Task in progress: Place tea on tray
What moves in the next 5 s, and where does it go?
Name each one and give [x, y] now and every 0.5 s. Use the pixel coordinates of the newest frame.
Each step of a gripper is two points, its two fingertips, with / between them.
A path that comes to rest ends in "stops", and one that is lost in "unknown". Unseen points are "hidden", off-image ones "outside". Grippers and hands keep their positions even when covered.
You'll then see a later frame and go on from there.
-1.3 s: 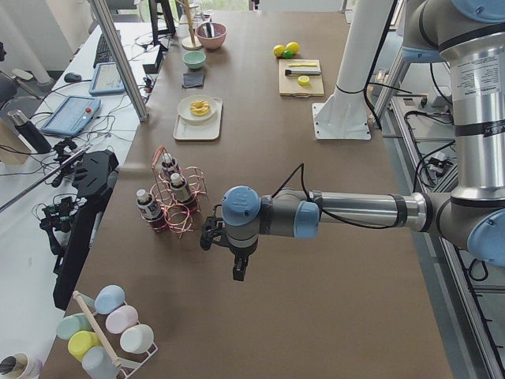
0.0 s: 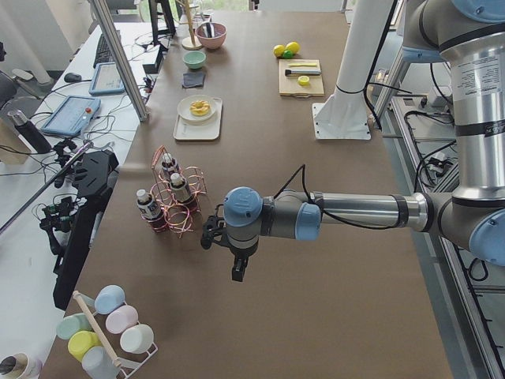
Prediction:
robot's left gripper: [241, 276]/[248, 248] [236, 272]/[244, 245] [224, 266]/[231, 238] [216, 262]/[225, 234] [208, 251]/[220, 225] [198, 238]/[211, 212] [192, 222]/[203, 197] [191, 208]/[202, 186] [195, 193]/[204, 173] [188, 183]/[197, 166] [181, 184]/[191, 168]
robot's right gripper: [257, 13]/[254, 6] [257, 13]/[254, 6] [257, 13]/[254, 6] [254, 12]/[251, 5] [249, 8]/[245, 1] [244, 8]/[238, 0] [240, 28]/[234, 20] [238, 44]/[232, 36] [237, 49]/[230, 43] [237, 58]/[230, 51] [238, 59]/[230, 52]

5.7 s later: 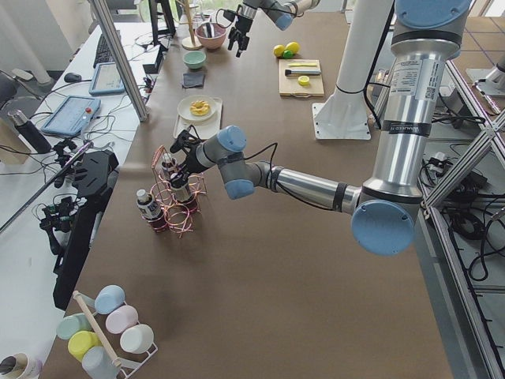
tea bottle with white cap: [183, 193] [183, 193] [183, 193] [183, 191] [182, 183] [183, 174] [198, 158] [213, 142] [232, 123] [245, 109] [247, 108]
robot's left gripper: [172, 183]/[180, 169] [171, 186]/[179, 173] [171, 183]/[177, 173] [170, 180]/[174, 174] [166, 176]/[170, 169] [166, 157]/[170, 149] [175, 140]/[180, 132] [200, 127]/[203, 119] [224, 113]/[227, 107] [239, 91]/[242, 86] [238, 88]/[241, 84]

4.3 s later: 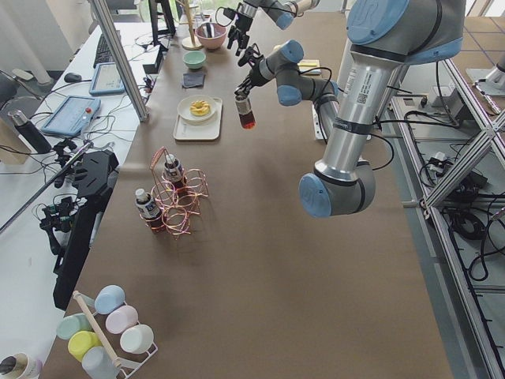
robot's left gripper: [236, 95]/[239, 90] [238, 89]/[241, 84] [240, 90]/[242, 85] [244, 91]/[246, 87] [244, 92]/[247, 88] [244, 95]/[250, 84] [238, 94]/[245, 81] [220, 123]/[229, 108] [209, 163]/[221, 148] [208, 173]/[221, 158] [212, 180]/[224, 163]
robot's right gripper: [237, 58]/[229, 51] [237, 58]/[229, 51] [237, 58]/[229, 52] [237, 58]/[229, 52] [237, 58]/[229, 52] [237, 58]/[229, 52] [237, 59]/[229, 53] [241, 67]/[233, 61] [247, 78]/[239, 70] [256, 86]/[247, 77] [258, 90]/[250, 81]

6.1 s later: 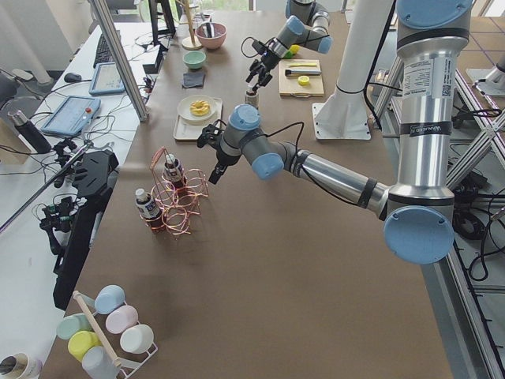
tea bottle with white cap: [252, 107] [251, 106] [251, 105] [234, 104] [214, 103] [196, 104] [194, 111] [196, 114] stops
robot's left gripper: [213, 183]/[225, 166] [213, 183]/[225, 166] [213, 183]/[225, 165] [214, 182]/[226, 164] [213, 182]/[225, 164] [212, 182]/[224, 164] [211, 181]/[223, 163] [211, 180]/[222, 162] [211, 180]/[223, 162] [212, 181]/[223, 162] [209, 200]/[221, 178]
robot's right gripper: [253, 92]/[247, 84] [252, 92]/[247, 85] [249, 90]/[246, 86] [235, 77]/[233, 74] [205, 78]/[204, 74] [187, 91]/[187, 87] [188, 97]/[188, 92] [191, 100]/[190, 95] [191, 100]/[190, 94] [193, 94]/[190, 84] [209, 62]/[210, 54]

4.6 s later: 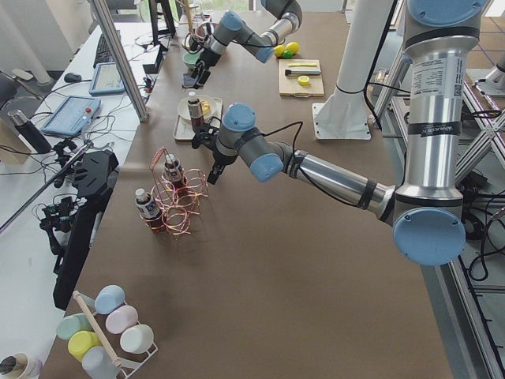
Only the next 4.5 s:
robot's left gripper: [212, 181]/[224, 162] [208, 207]/[220, 184] [199, 247]/[217, 222] [236, 298]/[247, 267] [253, 309]/[263, 279] [255, 310]/[262, 279] stops
robot's right gripper: [194, 91]/[191, 81] [212, 55]/[214, 47] [233, 22]/[234, 15] [250, 17]/[250, 9] [259, 17]/[259, 8] stops

